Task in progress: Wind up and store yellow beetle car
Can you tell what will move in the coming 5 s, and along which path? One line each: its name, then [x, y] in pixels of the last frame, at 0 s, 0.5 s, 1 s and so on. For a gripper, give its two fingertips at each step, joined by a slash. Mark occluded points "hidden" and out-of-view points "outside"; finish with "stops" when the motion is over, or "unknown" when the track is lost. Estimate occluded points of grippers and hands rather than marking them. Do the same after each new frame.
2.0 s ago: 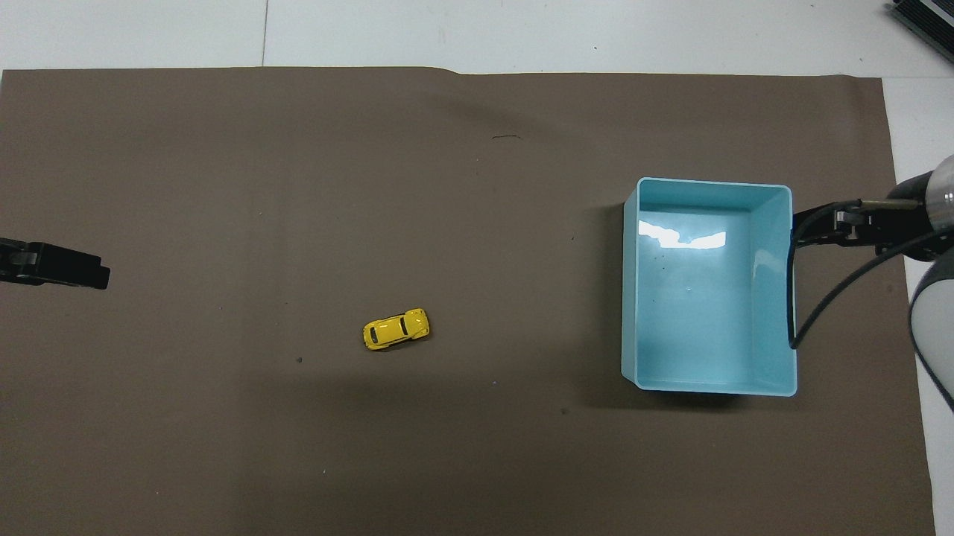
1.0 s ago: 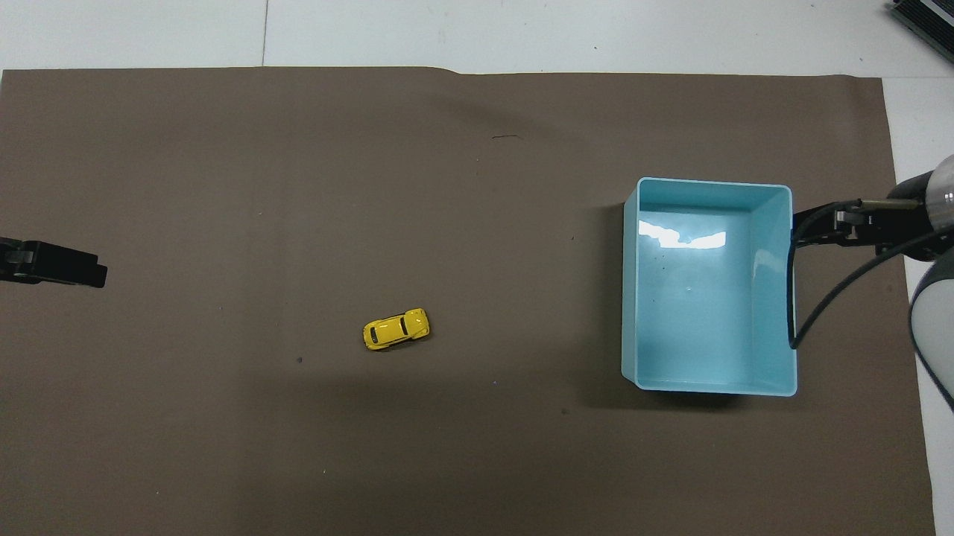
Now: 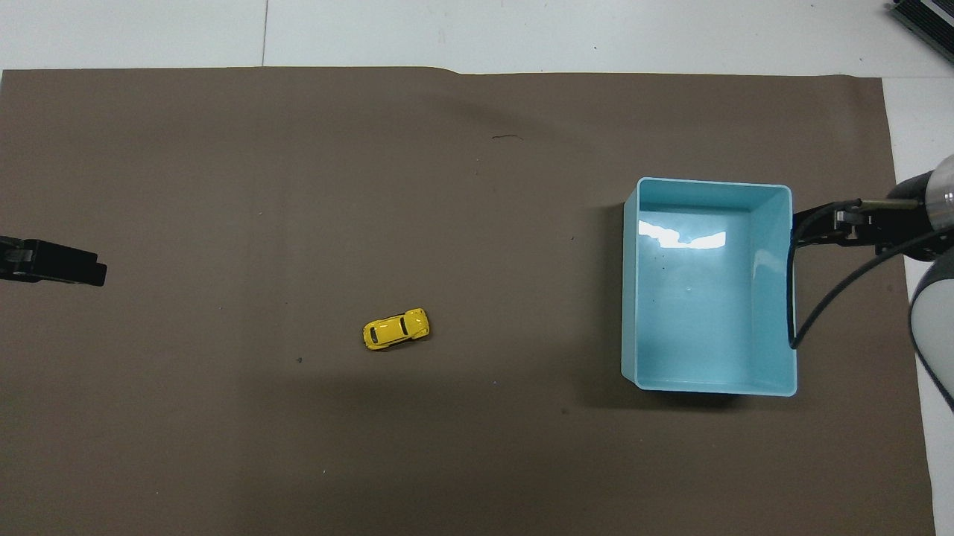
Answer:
robot's left gripper: [93, 273]/[5, 268] [94, 273]/[6, 268] [94, 273]/[6, 268] [96, 274]/[8, 268] [98, 272]/[9, 271] [109, 264]/[19, 279] [118, 246]/[49, 309] [145, 244]/[116, 325] [255, 249]/[261, 319] [308, 261]/[331, 318] [380, 289]/[406, 338]

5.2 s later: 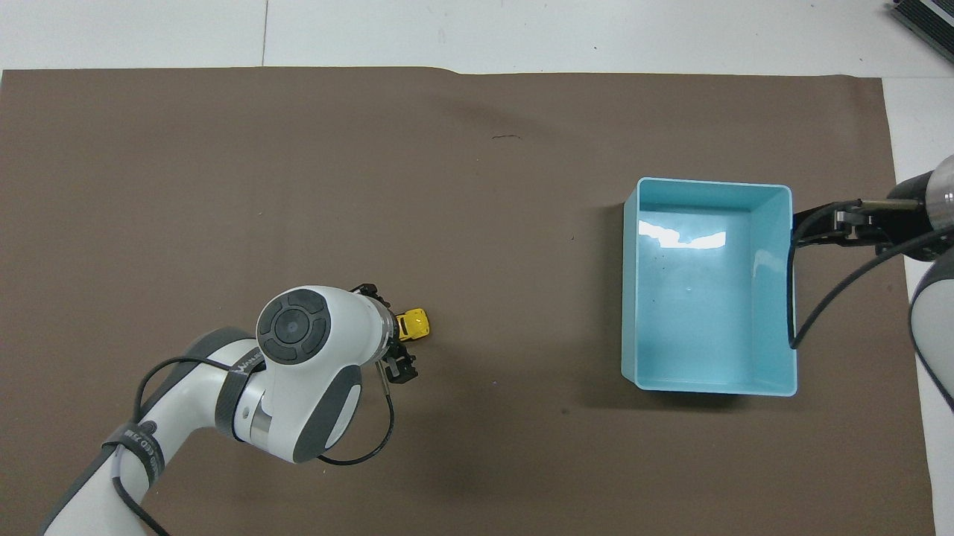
yellow beetle toy car: [396, 329] [396, 329] [396, 329] [397, 324] [391, 323] [361, 325] [330, 325] [315, 325] [345, 320] [427, 310] [582, 282]
robot's left gripper: [384, 306]/[408, 354] [374, 298]/[399, 345] [373, 296]/[397, 343] [387, 309]/[397, 332] [386, 309]/[394, 331] [345, 313]/[352, 336] [315, 312]/[322, 335] [306, 312]/[313, 334] [277, 279]/[294, 328] [268, 260]/[286, 312] [253, 228]/[274, 283]
robot's right gripper: [878, 245]/[798, 238] [878, 245]/[798, 238] [878, 245]/[798, 238] [878, 245]/[798, 238] [878, 245]/[798, 238] [878, 245]/[798, 238] [878, 245]/[798, 238] [878, 245]/[798, 238] [877, 240]/[797, 233] [856, 236]/[779, 231] [846, 249]/[771, 244]

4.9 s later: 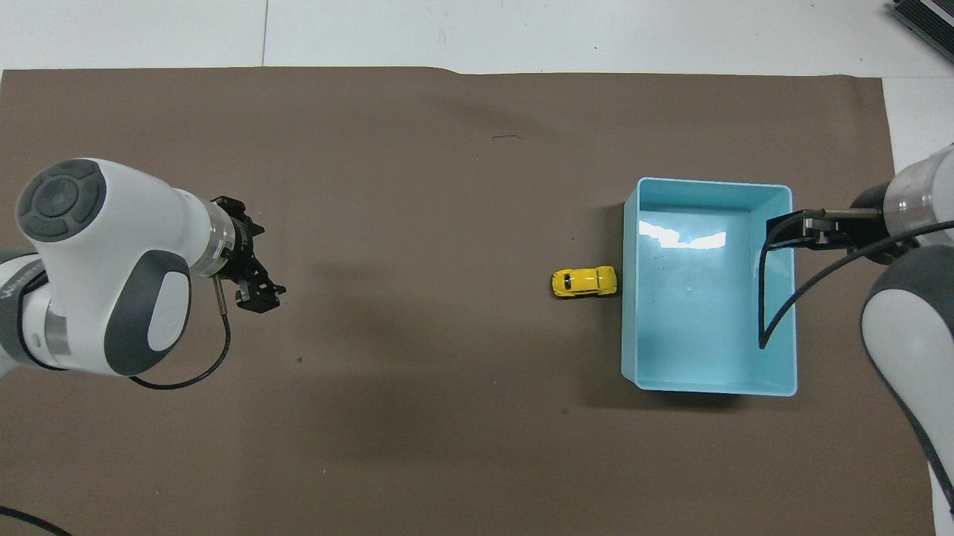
yellow beetle toy car: [584, 281] [579, 282] [580, 281] [580, 281] [580, 281] [580, 281] [580, 281] [580, 282] [580, 284] [587, 275] [618, 254]
robot's left gripper: [256, 233]/[276, 287] [232, 199]/[252, 261] [205, 179]/[207, 250] [200, 176]/[169, 246] [201, 183]/[142, 234] [167, 205]/[92, 225] [147, 251]/[68, 252] [144, 252]/[63, 253] [115, 255]/[30, 255] [87, 263]/outside [88, 266]/outside
robot's right gripper: [849, 246]/[773, 241] [811, 262]/[742, 262] [747, 274]/[682, 261] [682, 288]/[630, 251] [674, 295]/[631, 248] [654, 288]/[625, 233] [602, 295]/[587, 240] [582, 309]/[572, 259] [577, 297]/[572, 273] [582, 289]/[575, 263] [625, 264]/[613, 238]

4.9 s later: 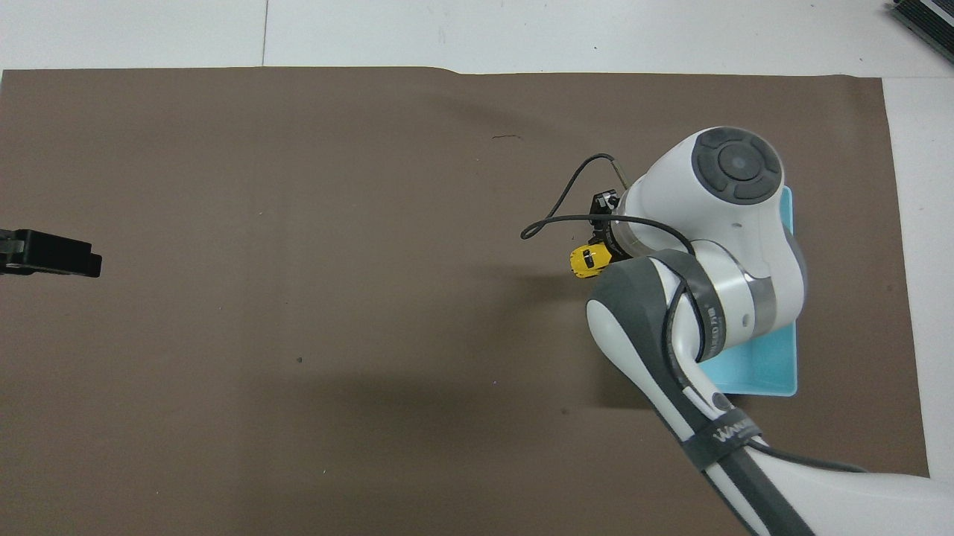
yellow beetle toy car: [605, 256] [656, 249] [705, 280] [708, 297] [705, 311] [695, 320] stops
robot's right gripper: [609, 269]/[599, 242] [661, 261]/[642, 238] [710, 283]/[682, 272] [724, 302]/[697, 301] [720, 316]/[695, 317] [709, 327]/[685, 329] [730, 316]/[681, 319] [797, 272]/[737, 275] [835, 245]/[766, 242] [870, 247]/[790, 245] [888, 253]/[805, 250]

